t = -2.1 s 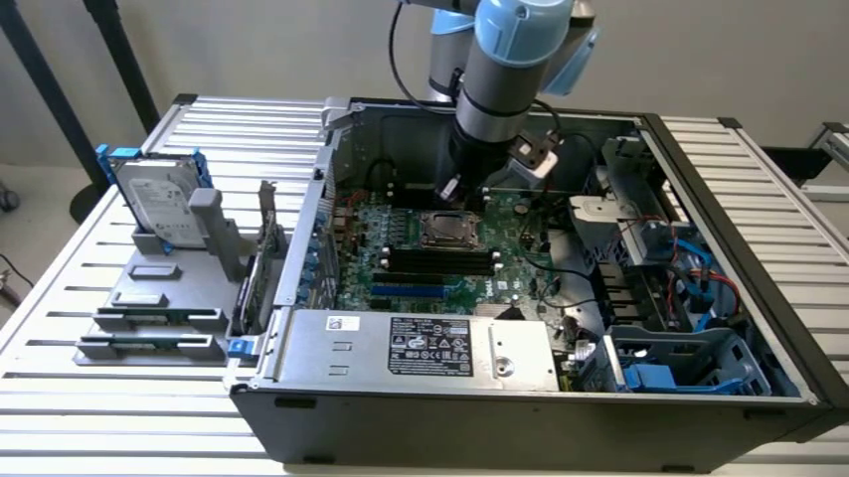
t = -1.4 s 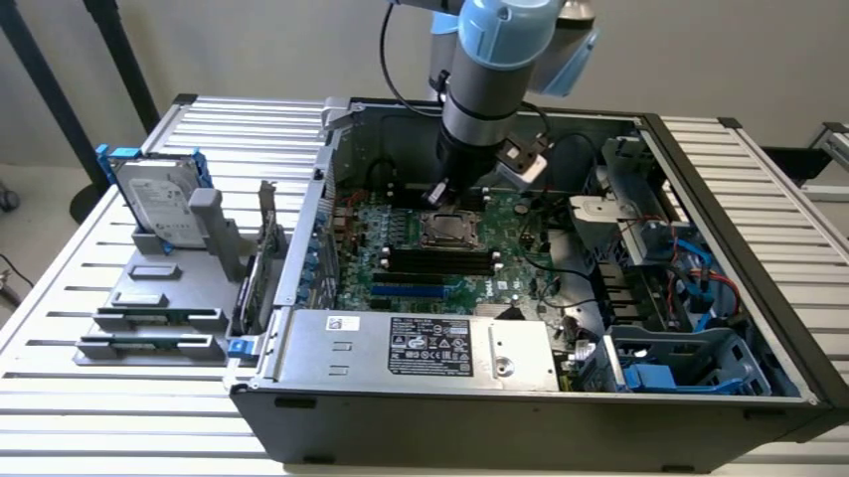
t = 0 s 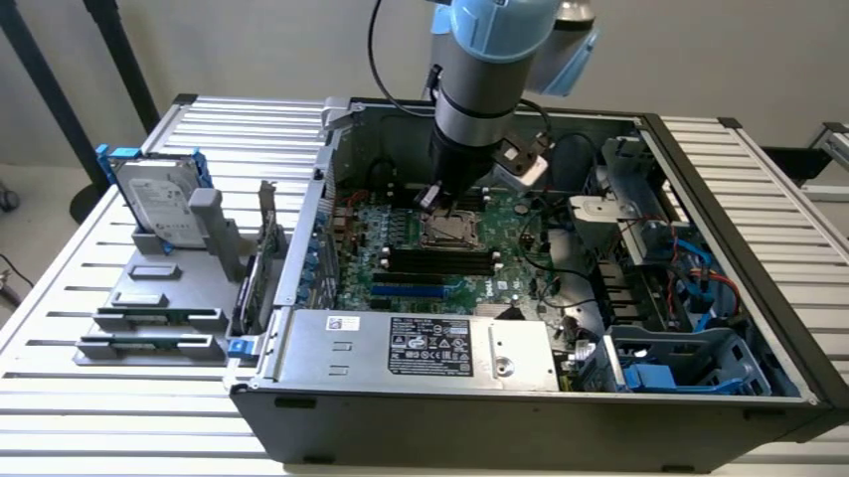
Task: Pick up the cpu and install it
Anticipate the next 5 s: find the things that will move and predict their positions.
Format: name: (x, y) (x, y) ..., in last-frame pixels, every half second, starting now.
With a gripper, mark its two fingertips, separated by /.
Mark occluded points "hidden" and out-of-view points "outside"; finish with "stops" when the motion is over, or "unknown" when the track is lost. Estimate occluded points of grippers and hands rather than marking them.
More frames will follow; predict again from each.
gripper: (446, 218)/(446, 217) (444, 221)/(445, 221) (442, 226)/(442, 225) (439, 228)/(439, 227) (435, 228)/(435, 228) (431, 228)/(431, 228) (429, 228)/(429, 228) (427, 229)/(427, 229) (425, 231)/(425, 231) (421, 235)/(422, 235) (418, 238)/(418, 238)

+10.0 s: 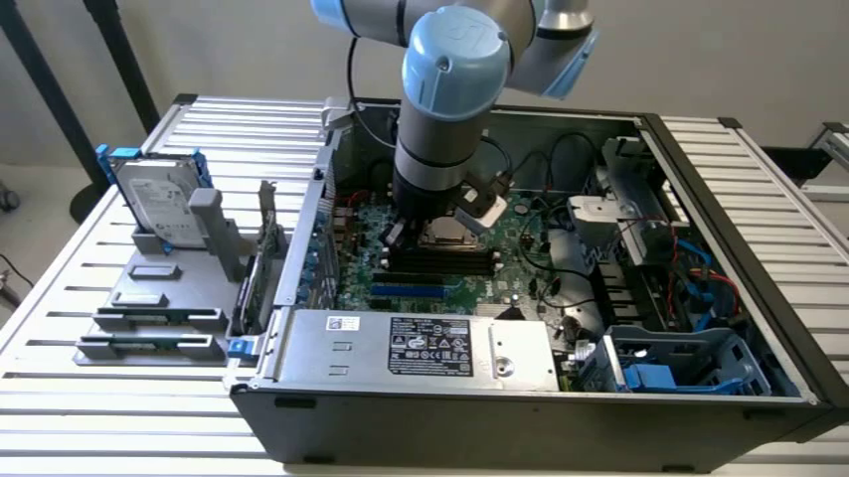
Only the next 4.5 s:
gripper: (414, 247)/(414, 246) (414, 247)/(414, 247) (414, 238)/(414, 238) (413, 229)/(413, 229) (412, 223)/(412, 223) (411, 219)/(411, 219) (409, 216)/(410, 216) (408, 212)/(408, 212) stops

